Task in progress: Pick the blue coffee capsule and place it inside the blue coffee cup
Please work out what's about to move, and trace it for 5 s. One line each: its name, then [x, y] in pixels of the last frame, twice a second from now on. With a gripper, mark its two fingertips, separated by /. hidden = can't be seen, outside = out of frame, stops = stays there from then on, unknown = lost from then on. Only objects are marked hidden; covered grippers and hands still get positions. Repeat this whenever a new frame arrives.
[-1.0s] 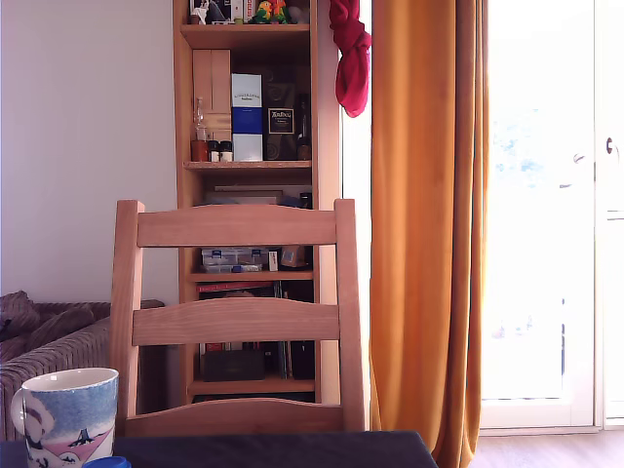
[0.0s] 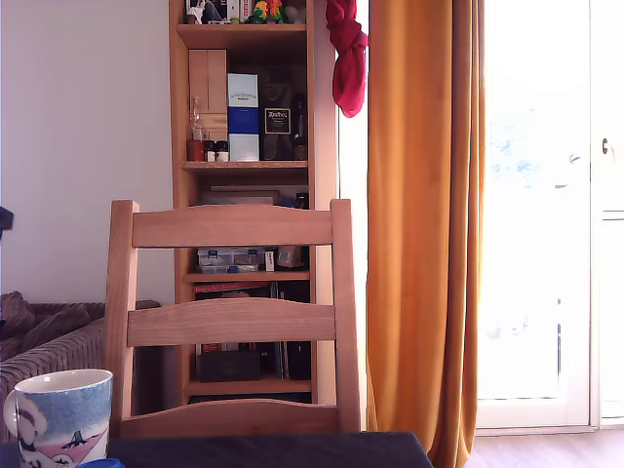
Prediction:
blue coffee capsule: [102, 466] [102, 466] [102, 466] [102, 466] [102, 466] [102, 466] [121, 466] [186, 306] [97, 310] [59, 334] [57, 357]
gripper: outside/[3, 221] outside/[33, 333] [51, 400]/[127, 374] [86, 442]/[164, 423] outside outside outside [185, 328]/[213, 316] [78, 318]/[110, 314] [53, 325]/[85, 322] [51, 390]/[83, 385]

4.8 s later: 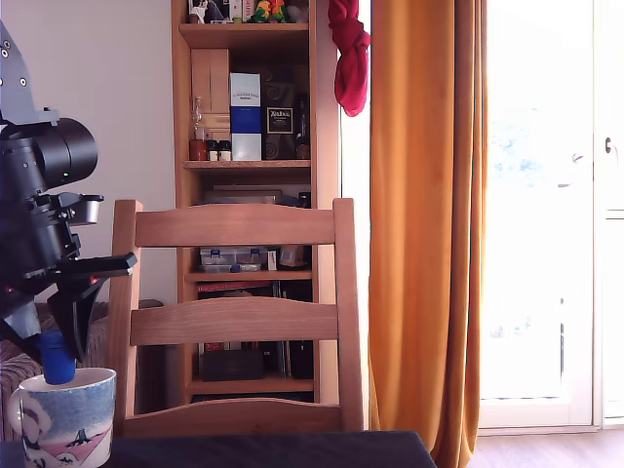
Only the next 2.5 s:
gripper: [52, 366]/[84, 363] [49, 405]/[85, 400] [52, 386]/[104, 378] [79, 353]/[96, 351] [117, 180]/[119, 180] [69, 173]/[71, 173]

